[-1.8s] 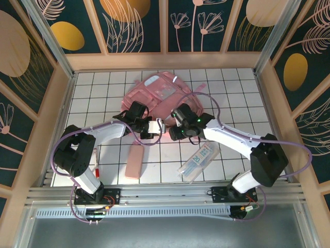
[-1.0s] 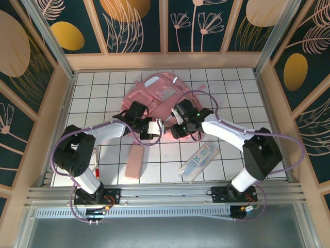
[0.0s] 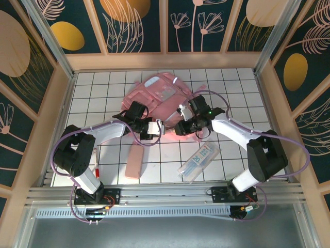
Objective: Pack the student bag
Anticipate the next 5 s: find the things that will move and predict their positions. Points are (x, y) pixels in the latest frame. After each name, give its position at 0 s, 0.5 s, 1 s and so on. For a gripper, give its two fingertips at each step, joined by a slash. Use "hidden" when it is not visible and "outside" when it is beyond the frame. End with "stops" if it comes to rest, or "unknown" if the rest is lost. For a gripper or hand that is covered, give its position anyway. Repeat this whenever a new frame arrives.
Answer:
robot's left gripper: (160, 133)/(160, 133) (160, 133)/(160, 133) (161, 133)/(161, 133) (161, 133)/(161, 133) (161, 132)/(161, 133) (161, 133)/(161, 133) (153, 125)/(153, 129) (169, 128)/(165, 142) (165, 133)/(164, 138) (160, 132)/(159, 141) (149, 127)/(149, 138)
robot's right gripper: (175, 132)/(177, 132) (174, 134)/(178, 133) (173, 135)/(178, 135) (174, 134)/(175, 134) (176, 133)/(177, 133) (192, 130)/(192, 130) (191, 132)/(191, 132) (173, 136)/(173, 136) (172, 139)/(174, 139) (166, 141)/(172, 141) (166, 138)/(171, 138)

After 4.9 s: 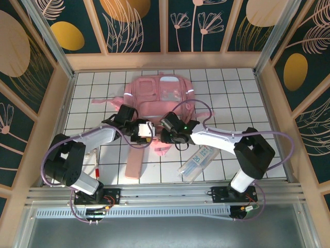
pink backpack: (159, 109) (159, 107) (159, 107) (160, 107) (160, 107) (160, 107) (160, 107) (161, 107) (162, 106) (168, 107) (170, 108)
robot's left gripper: (151, 127)/(150, 139) (144, 129)/(143, 140) (147, 132)/(147, 133) (150, 132)/(150, 132) (150, 132)/(150, 132) (151, 132)/(150, 132) (151, 132)/(151, 132) (150, 131)/(150, 131) (144, 125)/(144, 125) (154, 116)/(153, 136) (157, 133)/(157, 137)
robot's right gripper: (164, 137)/(171, 138) (172, 134)/(175, 134) (171, 133)/(177, 134) (163, 133)/(172, 134) (162, 134)/(172, 135) (167, 132)/(172, 133) (171, 133)/(173, 133) (180, 132)/(180, 132) (186, 129)/(187, 129) (170, 137)/(171, 137) (167, 137)/(167, 137)

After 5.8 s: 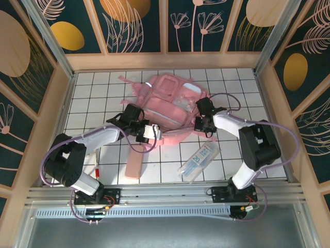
pink backpack: (169, 107) (169, 107) (170, 107) (170, 107) (170, 107) (169, 109) (168, 114) (168, 114) (168, 114) (170, 112) (172, 110)
robot's left gripper: (157, 134)/(157, 135) (158, 130)/(156, 141) (155, 114)/(154, 126) (157, 113)/(156, 124) (157, 120)/(157, 120) (156, 109)/(156, 109) (157, 117)/(157, 117) (157, 117)/(158, 117) (158, 114)/(158, 114) (159, 111)/(159, 111) (160, 107)/(160, 107)
robot's right gripper: (202, 129)/(202, 129) (203, 118)/(208, 119) (205, 103)/(211, 104) (204, 104)/(211, 105) (202, 103)/(209, 102) (202, 109)/(205, 104) (201, 116)/(202, 111) (197, 118)/(197, 114) (198, 115)/(198, 115) (191, 117)/(191, 117) (195, 113)/(195, 113)

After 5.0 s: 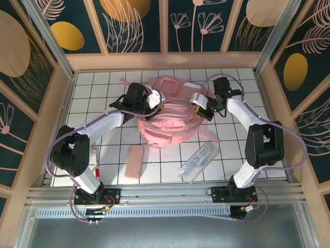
pink backpack: (172, 110) (172, 109) (172, 108) (171, 106) (167, 107) (162, 104) (161, 107) (165, 104) stops
robot's left gripper: (160, 107)/(160, 107) (163, 109)/(163, 109) (163, 107)/(163, 107) (160, 104)/(160, 105) (158, 106)/(158, 106) (163, 106)/(164, 106) (170, 106)/(170, 106) (170, 104)/(170, 104) (170, 103)/(170, 103) (171, 102)/(171, 102) (172, 100)/(172, 100)
robot's right gripper: (195, 113)/(195, 113) (196, 115)/(196, 115) (188, 121)/(188, 121) (183, 115)/(183, 115) (176, 128)/(176, 128) (185, 107)/(185, 107) (188, 109)/(188, 109) (183, 116)/(183, 116) (174, 121)/(177, 119) (188, 109)/(194, 109) (182, 108)/(187, 107)

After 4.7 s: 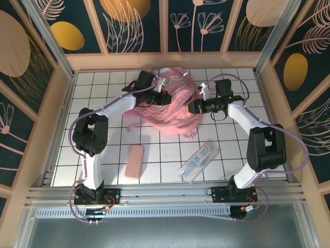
robot's right gripper: (186, 109)/(192, 108) (183, 109)/(186, 108) (184, 111)/(186, 110) (185, 111)/(186, 111) (182, 112)/(183, 112) (182, 111)/(187, 110) (183, 111)/(188, 108) stops

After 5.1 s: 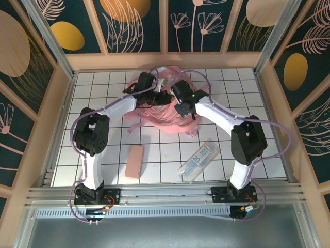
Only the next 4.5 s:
robot's right gripper: (185, 108)/(186, 107) (183, 108)/(184, 107) (172, 117)/(173, 117) (170, 115)/(172, 116) (171, 115)/(174, 116) (176, 112)/(182, 112) (179, 110)/(182, 109) (178, 107)/(182, 106) (181, 105)/(185, 103) (181, 104)/(182, 104)

